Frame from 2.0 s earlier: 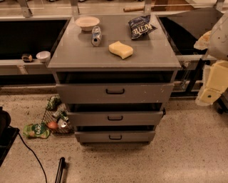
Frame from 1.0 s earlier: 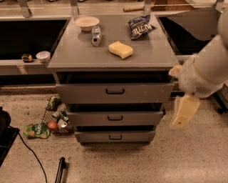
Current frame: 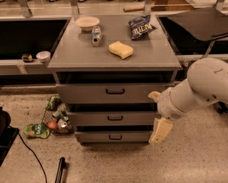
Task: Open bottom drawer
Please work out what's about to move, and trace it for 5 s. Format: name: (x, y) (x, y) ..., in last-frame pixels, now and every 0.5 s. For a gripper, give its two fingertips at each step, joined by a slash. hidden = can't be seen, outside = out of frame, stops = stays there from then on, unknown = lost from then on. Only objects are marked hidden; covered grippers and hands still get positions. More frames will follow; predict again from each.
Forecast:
robot gripper with yellow fingers: (149, 95)/(150, 143) (145, 104)/(148, 148) (143, 114)/(148, 155) (142, 118)/(147, 157) (141, 122)/(146, 159) (140, 126)/(147, 162) (140, 130)/(148, 163) (139, 128)/(146, 160) (141, 130)/(147, 160) (142, 132)/(147, 160) (141, 132)/(146, 159)

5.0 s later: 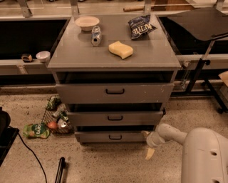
grey bottom drawer with black handle: (115, 134) (115, 134) (115, 134) (115, 134) (115, 134) (115, 136) (115, 140) stops
robot gripper with yellow fingers: (141, 132)/(146, 159) (138, 130)/(144, 157) (135, 129)/(142, 155) (132, 129)/(139, 154) (128, 130)/(135, 153) (127, 135)/(131, 152) (126, 143)/(129, 149) (127, 144)/(129, 150) (127, 143)/(129, 149) (127, 140)/(133, 157) (127, 136)/(136, 160)

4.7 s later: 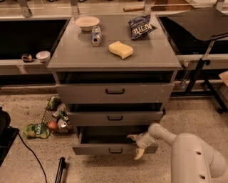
grey bottom drawer with black handle: (115, 140) (115, 140) (115, 140) (115, 141) (115, 143) stops
robot gripper with yellow fingers: (127, 137)/(135, 159) (127, 135)/(136, 161) (128, 138)/(138, 164) (129, 141)/(135, 162) (129, 147)/(133, 160) (128, 151)/(131, 159) (128, 150)/(131, 158) (128, 150)/(131, 159) (126, 146)/(135, 164) (126, 145)/(140, 171) (128, 150)/(140, 174)

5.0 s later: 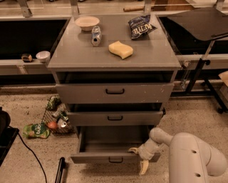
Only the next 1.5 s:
grey bottom drawer with black handle: (115, 145) (116, 147) (116, 150) (116, 151)
robot gripper with yellow fingers: (128, 150)/(140, 174) (130, 154)/(137, 169) (132, 160)/(136, 168) (135, 156)/(144, 171)

